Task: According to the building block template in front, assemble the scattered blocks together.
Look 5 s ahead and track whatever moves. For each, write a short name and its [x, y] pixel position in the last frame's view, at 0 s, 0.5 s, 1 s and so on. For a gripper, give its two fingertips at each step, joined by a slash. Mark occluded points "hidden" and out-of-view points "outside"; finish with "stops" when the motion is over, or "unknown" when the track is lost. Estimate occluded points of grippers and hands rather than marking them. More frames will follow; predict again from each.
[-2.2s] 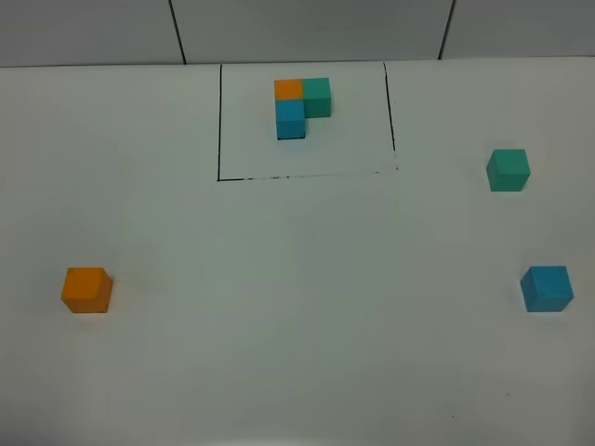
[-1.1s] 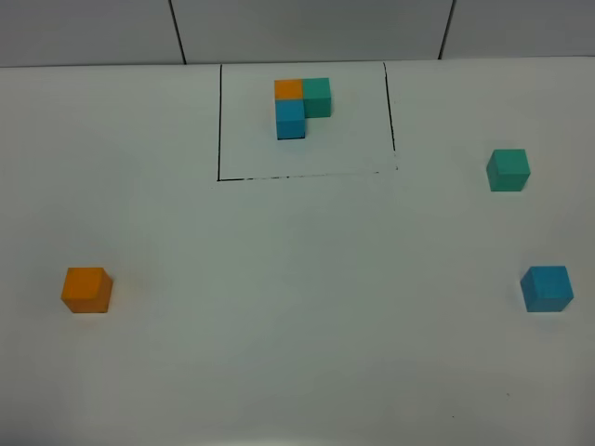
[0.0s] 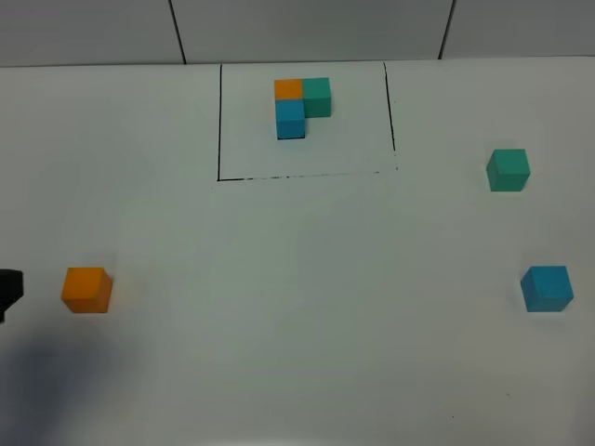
orange block: [87, 290] [87, 290] [87, 290] [87, 290] [87, 290] [87, 290] [97, 275] [150, 247] [239, 212] [297, 197] [309, 211]
left gripper: [2, 321]/[0, 325] [62, 284]/[0, 288] [83, 289]/[7, 288] [101, 284]/[27, 282] [110, 298]/[38, 297] [115, 305]/[51, 306] [114, 291]/[68, 286] [158, 266]/[127, 252] [243, 234]/[225, 210] [297, 224]/[286, 194] [305, 239]/[300, 205]

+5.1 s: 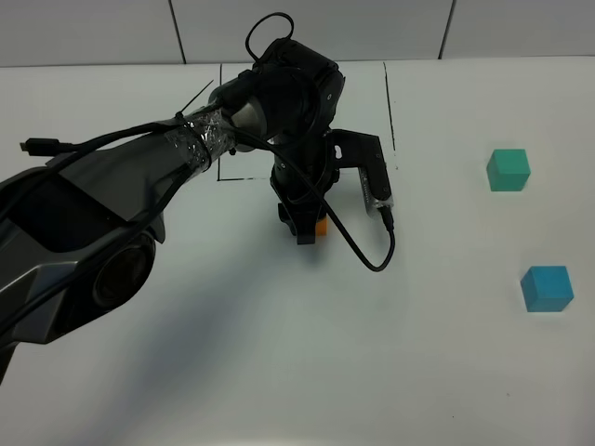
left gripper: [306, 242]/[302, 206] [302, 242]/[301, 206] [306, 242]/[305, 203] [307, 213]/[296, 179] [252, 161]/[231, 147] [159, 157]/[135, 153] [65, 153]/[39, 160] outside outside outside outside

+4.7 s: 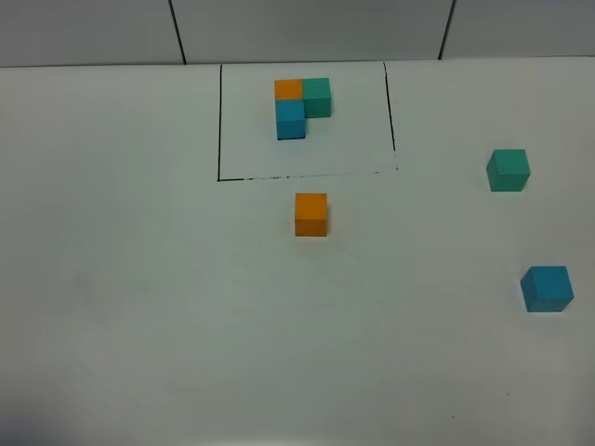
right gripper: outside outside outside outside outside outside outside outside [572, 288]/[593, 295] [563, 259]/[593, 262] [559, 256]/[593, 258]

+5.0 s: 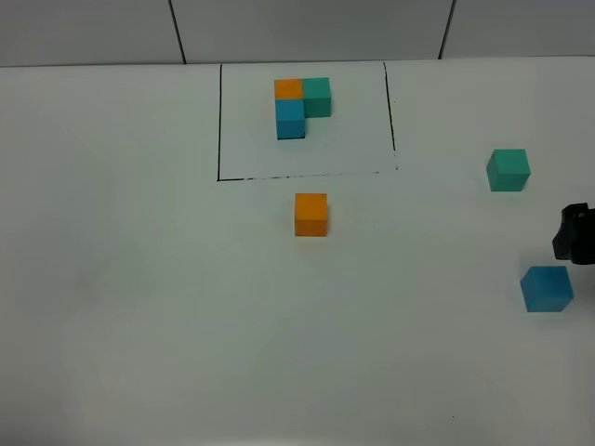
green block: [509, 170] [509, 170] [509, 170] [509, 170] [509, 170] [509, 170] [509, 170] [510, 173] [486, 178] [416, 208] [378, 217]
right gripper: [559, 256]/[593, 258] [545, 267]/[593, 266] [537, 268]/[593, 266] [533, 262]/[593, 259] [518, 237]/[586, 230] [487, 201]/[559, 190] [479, 186]/[544, 174] [491, 188]/[537, 181] [472, 194]/[509, 182] [423, 237]/[432, 205] [399, 250]/[392, 214]

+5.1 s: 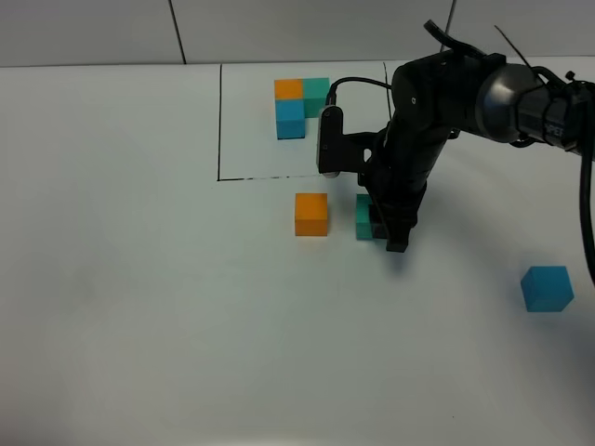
green block: [373, 216] [357, 214] [346, 215] stops
blue block: [547, 289] [547, 289] [547, 289] [547, 289] [547, 289] [547, 289] [547, 289] [547, 289] [547, 289] [533, 288] [416, 282]
right gripper: [395, 249]/[387, 214] [379, 246]/[371, 211] [370, 248]/[362, 211] [366, 249]/[358, 212] [366, 249]/[358, 212] [358, 256]/[362, 205] [441, 249]/[469, 231] [511, 283]/[586, 277] [515, 311]/[586, 302] [519, 306]/[567, 303] [398, 303]/[442, 303]

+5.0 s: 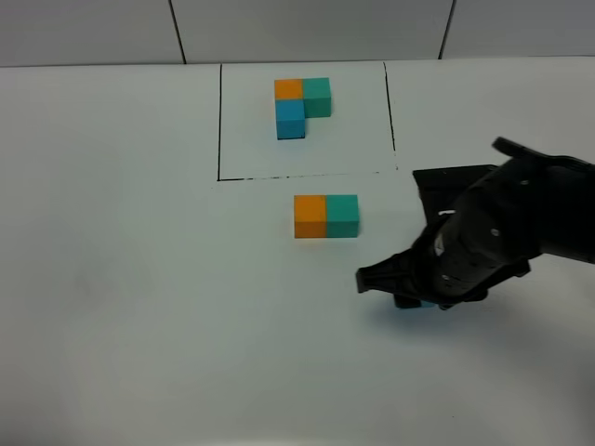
blue block: [420, 283] [364, 262] [320, 246] [315, 250] [311, 253] [310, 251] [311, 245] [312, 243] stops
right gripper: [403, 305]/[446, 306] [342, 279]/[389, 278] [296, 261]/[344, 257] [292, 264]/[340, 261] [288, 268]/[335, 265] [287, 266]/[334, 263] [288, 261]/[335, 258] [289, 259]/[336, 256] [289, 259]/[336, 256] [292, 259]/[340, 256] [282, 258]/[356, 255]

